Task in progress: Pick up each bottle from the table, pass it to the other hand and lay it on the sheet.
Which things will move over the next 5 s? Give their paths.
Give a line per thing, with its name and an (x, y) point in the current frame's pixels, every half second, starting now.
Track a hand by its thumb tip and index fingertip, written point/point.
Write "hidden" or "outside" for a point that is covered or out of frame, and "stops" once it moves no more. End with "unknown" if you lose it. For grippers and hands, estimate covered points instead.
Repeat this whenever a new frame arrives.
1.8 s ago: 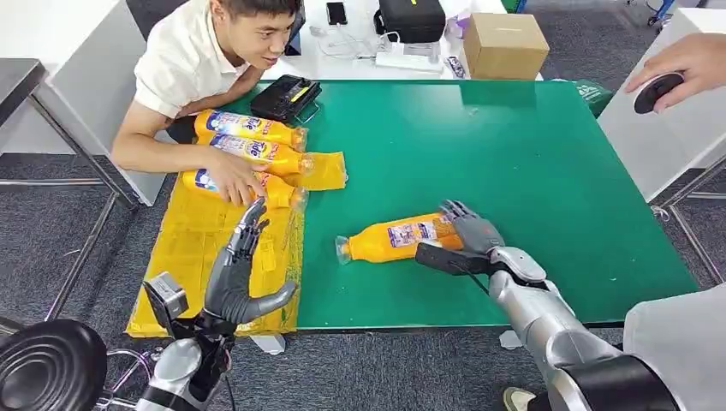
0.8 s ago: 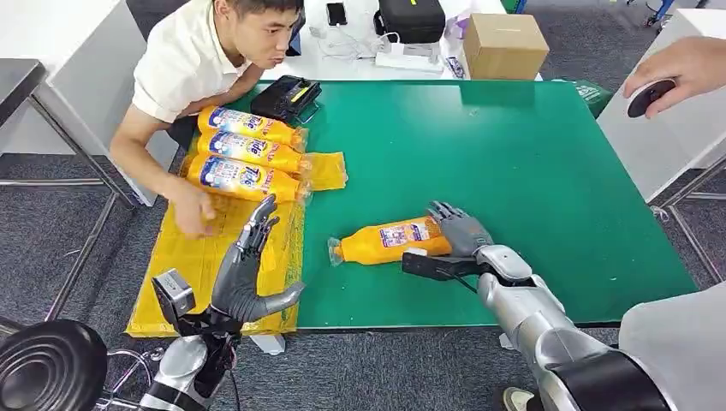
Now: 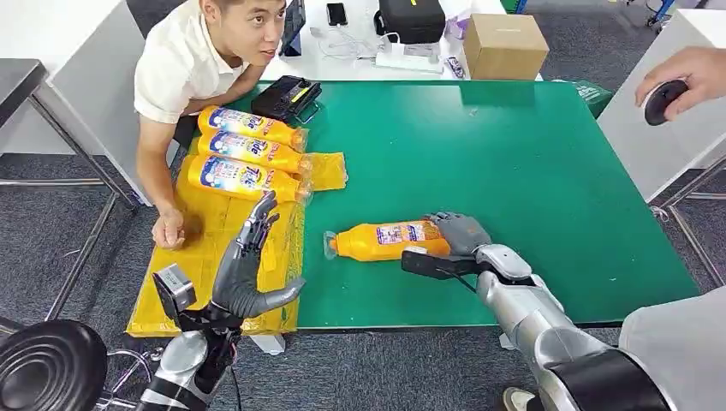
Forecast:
orange detergent bottle: (389, 241) (381, 240) (360, 228) (361, 221) (316, 235) (252, 260) (256, 259) (264, 263) stops
left robot hand: (303, 280)/(273, 192) (298, 279)/(269, 192) (278, 280)/(242, 203) (273, 280)/(235, 207) (289, 304)/(262, 228) (303, 303)/(282, 223) (302, 300)/(284, 216) (298, 295)/(280, 213) (294, 290)/(281, 221) (291, 287)/(282, 238) (290, 284)/(276, 236)
right robot hand: (406, 251)/(425, 217) (408, 257)/(416, 223) (388, 268)/(396, 222) (382, 267)/(396, 218) (337, 283)/(353, 228) (301, 312)/(292, 240) (298, 313)/(293, 242) (301, 312)/(300, 249) (301, 314)/(303, 254) (298, 321)/(302, 255) (292, 329)/(302, 251)
human hand on the right: (667, 117)/(636, 103) (724, 116)/(718, 107) outside outside outside outside outside outside outside outside outside

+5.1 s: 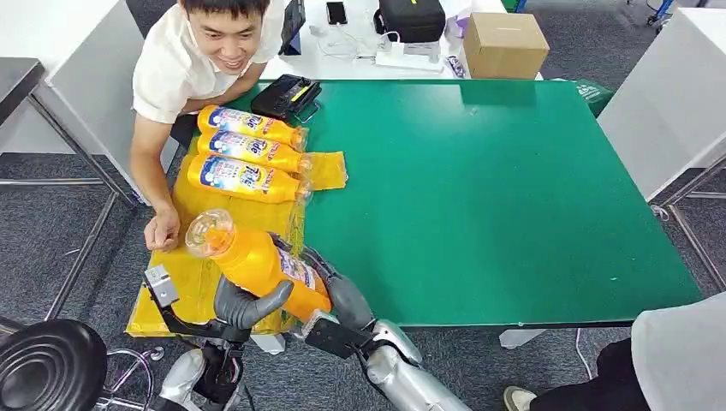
orange detergent bottle: (263, 268) (238, 235) (240, 241) (243, 240) (253, 238) (258, 238) (253, 231) (243, 217) (236, 208) stops
left robot hand: (289, 284)/(276, 235) (268, 252)/(233, 205) (267, 259)/(251, 214) (270, 256)/(265, 214) (286, 261)/(284, 206) (297, 263)/(280, 202) (287, 259)/(254, 207) (280, 269)/(244, 216) (257, 263)/(221, 218) (209, 234)/(172, 212) (230, 259)/(172, 214)
right robot hand: (292, 330)/(302, 251) (294, 354)/(286, 279) (287, 359)/(273, 283) (282, 359)/(264, 284) (279, 360)/(260, 283) (273, 365)/(252, 283) (266, 373)/(243, 285) (260, 378)/(244, 291) (264, 378)/(256, 295) (279, 371)/(274, 289) (327, 330)/(365, 253)
human hand on the left: (175, 241)/(161, 246) (151, 232)/(137, 240) (132, 219)/(117, 226) (139, 200)/(127, 208) (155, 186)/(147, 195) (173, 183)/(167, 194) (211, 198)/(200, 218) (210, 202)/(203, 226) (182, 212)/(179, 230) (168, 235)/(158, 246) (169, 235)/(159, 247)
human hand on the right: outside outside (684, 227)/(665, 235) (684, 213)/(667, 219) outside outside outside outside outside outside outside

